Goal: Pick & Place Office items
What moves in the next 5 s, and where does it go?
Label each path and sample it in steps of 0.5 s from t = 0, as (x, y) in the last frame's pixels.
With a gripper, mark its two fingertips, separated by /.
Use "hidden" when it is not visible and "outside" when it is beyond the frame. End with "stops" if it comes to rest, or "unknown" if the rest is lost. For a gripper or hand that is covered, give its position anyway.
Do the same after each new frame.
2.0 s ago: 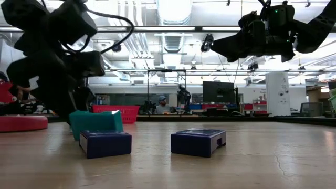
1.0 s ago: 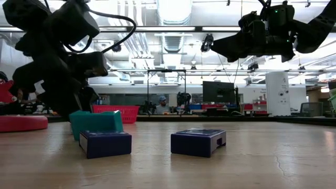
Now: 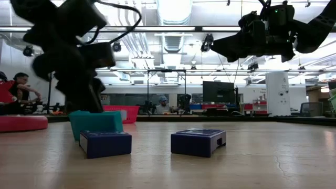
small grey box: hidden hidden (116, 94) (116, 102) hidden hidden hidden hidden hidden hidden hidden
robot's left gripper: (104, 119)/(99, 118) (130, 95)/(132, 93) (120, 97)/(125, 96) (117, 102)/(122, 101) (119, 111)/(123, 110) (118, 110)/(125, 108) (121, 108)/(126, 106) (133, 84)/(136, 80) (145, 67)/(141, 61) (145, 47)/(133, 35) (126, 66)/(102, 58)

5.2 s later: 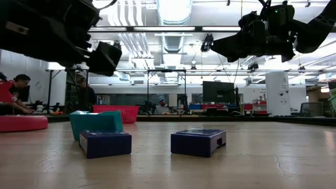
teal plastic box: (97, 125) (97, 125) (97, 125) (97, 125) (98, 132) (115, 131) (135, 127) (142, 124) stops
robot's left gripper: (114, 70)/(83, 61) (117, 66)/(80, 57) (122, 83)/(78, 77) (128, 115)/(90, 113) (128, 128)/(93, 129) (137, 128)/(110, 132) (149, 125)/(139, 126) (144, 125)/(148, 122) (144, 122)/(148, 118) (135, 107)/(147, 100) (133, 108)/(148, 102)

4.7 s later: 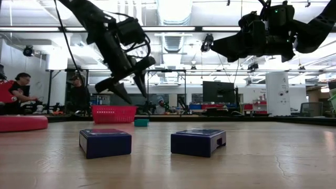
teal plastic box: (141, 122) (141, 122) (138, 121) (136, 120) (135, 120) (134, 119) (145, 95) (133, 97) (120, 98) (117, 107) hidden
robot's left gripper: (131, 104)/(145, 98) (135, 113)/(150, 107) (136, 120)/(152, 114) (134, 125)/(150, 120) (135, 125)/(144, 122) (139, 124)/(142, 123) (151, 98)/(154, 97) (128, 92)/(131, 92) (124, 103)/(127, 102) (122, 112)/(125, 111) (121, 112)/(131, 110)

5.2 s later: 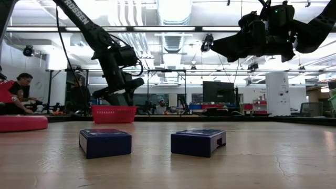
robot's left gripper: (121, 112)/(132, 109) (121, 107)/(131, 105) (150, 93)/(155, 90) (170, 94)/(165, 96) (165, 88)/(145, 85) (128, 50)/(81, 44) (117, 54)/(58, 50) (140, 111)/(84, 111) (124, 117)/(62, 113) (129, 138)/(71, 140) (129, 143)/(73, 146)

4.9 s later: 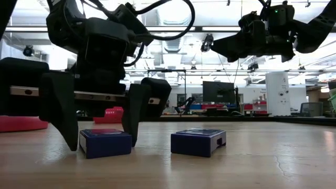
dark blue box: (106, 143) (109, 143) (122, 119) (150, 93) (159, 96) (154, 88) (131, 85) (114, 98) hidden hidden hidden
robot's left gripper: (129, 143)/(73, 146) (123, 143)/(80, 145) (125, 138)/(89, 139) (158, 92)/(139, 84) (173, 98)/(169, 91) (164, 94)/(167, 88) (131, 86)/(136, 83) (115, 99)/(121, 97) (109, 113)/(114, 112) (111, 112)/(116, 111) (110, 111)/(118, 110)

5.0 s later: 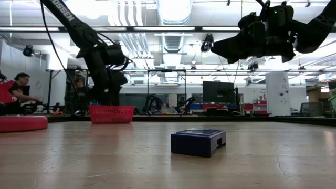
robot's left gripper: (110, 111)/(118, 110) (134, 90)/(136, 88) (153, 71)/(142, 66) (151, 73)/(140, 68) stops
robot's right gripper: (213, 45)/(210, 50) (213, 45)/(210, 50) (213, 45)/(210, 50) (213, 45)/(210, 50) (213, 45)/(209, 50) (213, 45)/(209, 49) (208, 42)/(205, 47) (215, 49)/(208, 54) (220, 67)/(206, 67) (214, 78)/(196, 76) (216, 90)/(194, 88)

